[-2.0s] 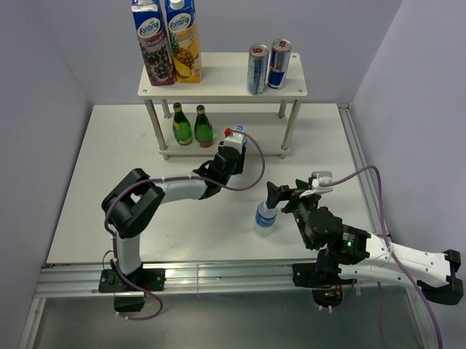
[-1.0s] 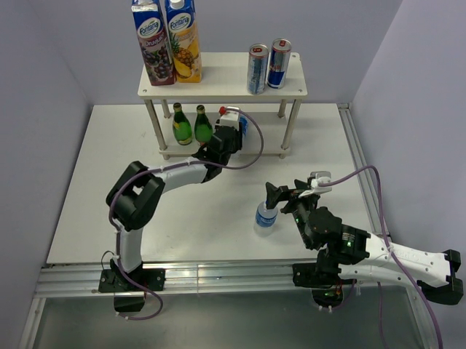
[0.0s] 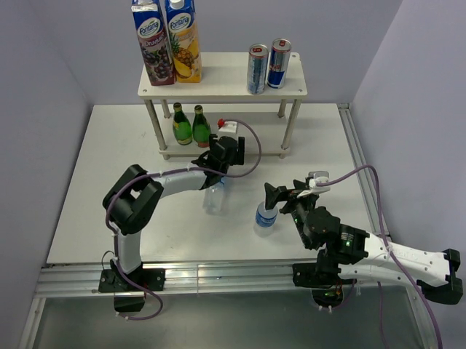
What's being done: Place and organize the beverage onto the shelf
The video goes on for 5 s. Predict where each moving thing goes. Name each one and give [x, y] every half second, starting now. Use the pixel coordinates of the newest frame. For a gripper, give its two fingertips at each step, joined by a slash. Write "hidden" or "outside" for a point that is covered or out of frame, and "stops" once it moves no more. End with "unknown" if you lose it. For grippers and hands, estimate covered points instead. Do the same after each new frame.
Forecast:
clear water bottle with blue label: [217, 190] [215, 196] [223, 199] [222, 203] [224, 199] [224, 158] [229, 143] [236, 136] [235, 117] [232, 116] [231, 125]
robot's left gripper: [223, 149]/[241, 151] [206, 154]/[229, 156] [206, 174]/[228, 177] [213, 189]/[233, 193] [219, 195]/[231, 198] [215, 165]/[229, 166] [223, 141]/[237, 144] [230, 135]/[243, 140] [231, 110]/[245, 113] [228, 109]/[241, 110] [223, 122]/[245, 126]
robot's right gripper: [266, 183]/[293, 180] [266, 183]/[293, 180] [267, 183]/[293, 180] [266, 183]/[293, 180] [266, 183]/[293, 180] [265, 183]/[292, 180] [264, 184]/[291, 181] [260, 186]/[287, 182] [255, 187]/[283, 182] stops

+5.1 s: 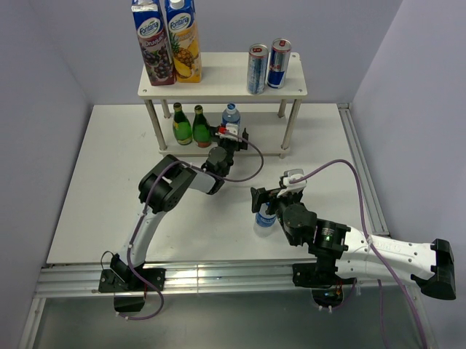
clear water bottle with blue label: [266, 217] [266, 217] [266, 217] [266, 217] [266, 217] [266, 217] [266, 217] [266, 217] [266, 217] [265, 211] [259, 194]
robot's left gripper: [224, 124]/[246, 129] [226, 130]/[249, 136] [218, 144]/[242, 152] [200, 157]/[225, 165] [184, 183]/[209, 189] [184, 187]/[207, 188] [175, 165]/[200, 161] [171, 165]/[196, 160] [171, 167]/[195, 163] [170, 169]/[194, 165] [168, 171]/[192, 167]
robot's right gripper: [253, 187]/[280, 181] [254, 186]/[280, 181] [256, 185]/[283, 180] [244, 191]/[267, 186] [229, 209]/[256, 210] [257, 203]/[286, 199] [257, 227]/[285, 224] [258, 222]/[284, 223] [255, 215]/[280, 217] [259, 211]/[276, 213] [251, 191]/[270, 192]

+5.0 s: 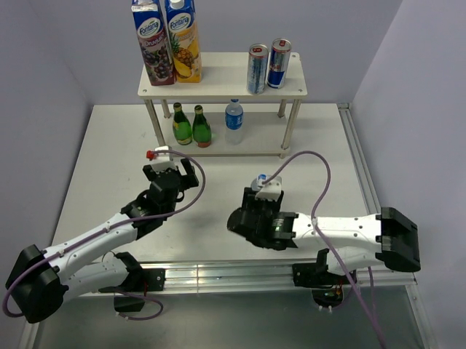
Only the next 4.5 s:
clear water bottle with blue label: [259, 194] [262, 154] [258, 134] [257, 127] [257, 125] [262, 124] [254, 122] stops
robot's left gripper: [168, 171]/[192, 167] [170, 170]/[194, 167] [171, 170]/[195, 168] [172, 171]/[195, 168] [172, 171]/[196, 169] [172, 171]/[196, 169] [172, 171]/[195, 168] [170, 164]/[194, 159] [140, 152]/[170, 152] [145, 159]/[175, 162]
robot's right gripper: [251, 191]/[270, 192] [253, 155]/[270, 156] [249, 132]/[266, 134] [249, 124]/[266, 127] [249, 121]/[265, 124] [252, 118]/[276, 123] [237, 145]/[263, 147] [259, 157]/[289, 158] [297, 169]/[325, 167] [289, 175]/[317, 169]

